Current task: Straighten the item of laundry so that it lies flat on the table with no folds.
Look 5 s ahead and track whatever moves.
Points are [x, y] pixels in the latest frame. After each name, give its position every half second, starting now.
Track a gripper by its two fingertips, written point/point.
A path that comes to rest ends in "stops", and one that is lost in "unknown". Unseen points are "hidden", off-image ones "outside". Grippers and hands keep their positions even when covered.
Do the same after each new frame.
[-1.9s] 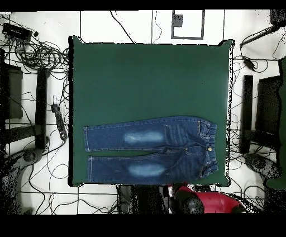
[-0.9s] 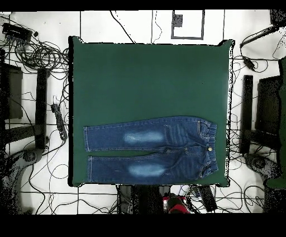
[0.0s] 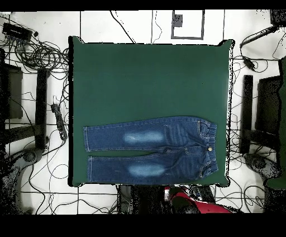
gripper: [170, 185]/[170, 185] [169, 182]/[169, 182] [174, 171]/[174, 171] [177, 164]/[177, 164] [180, 164]/[180, 164] [188, 161]/[188, 161] [188, 157]/[188, 157] [188, 157]/[188, 157] [188, 156]/[188, 156] [190, 157]/[190, 157] [198, 157]/[198, 157]

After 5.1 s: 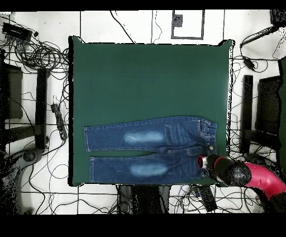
gripper: [202, 157]/[202, 157] [208, 159]/[208, 159] [201, 159]/[201, 159] [182, 154]/[182, 154] [164, 158]/[164, 158] [145, 167]/[145, 167] [133, 180]/[133, 180] [125, 191]/[125, 191] [122, 191]/[122, 191] [124, 190]/[124, 190] [125, 191]/[125, 191]

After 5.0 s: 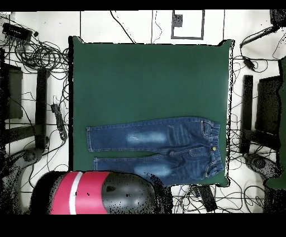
gripper: [125, 192]/[125, 192] [124, 185]/[124, 185] [122, 182]/[122, 182] [118, 187]/[118, 187] [112, 191]/[112, 191] [109, 207]/[109, 207] [109, 209]/[109, 209] [109, 211]/[109, 211] [107, 215]/[107, 215] [101, 213]/[101, 213] [100, 209]/[100, 209]

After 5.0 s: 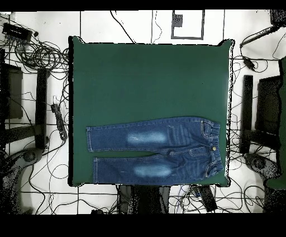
gripper: [100, 210]/[100, 210] [102, 207]/[102, 207] [91, 180]/[91, 180] [93, 172]/[93, 172] [93, 171]/[93, 171] [93, 171]/[93, 171] [93, 171]/[93, 171] [93, 173]/[93, 173] [94, 176]/[94, 176] [96, 183]/[96, 183] [99, 192]/[99, 192]

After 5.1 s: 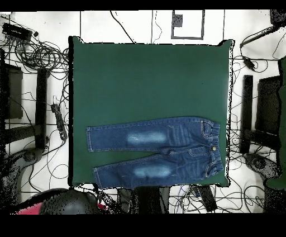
gripper: [100, 195]/[100, 195] [100, 202]/[100, 202] [102, 205]/[102, 205] [104, 206]/[104, 206] [103, 214]/[103, 214] [91, 202]/[91, 202] [86, 188]/[86, 188] [89, 181]/[89, 181] stops

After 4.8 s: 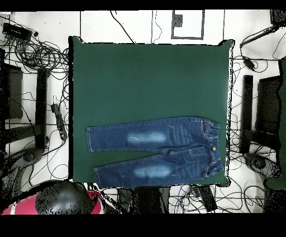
gripper: [90, 181]/[90, 181] [91, 181]/[91, 181] [91, 181]/[91, 181] [92, 181]/[92, 181] [91, 184]/[91, 184] [93, 185]/[93, 185] [97, 186]/[97, 186] stops

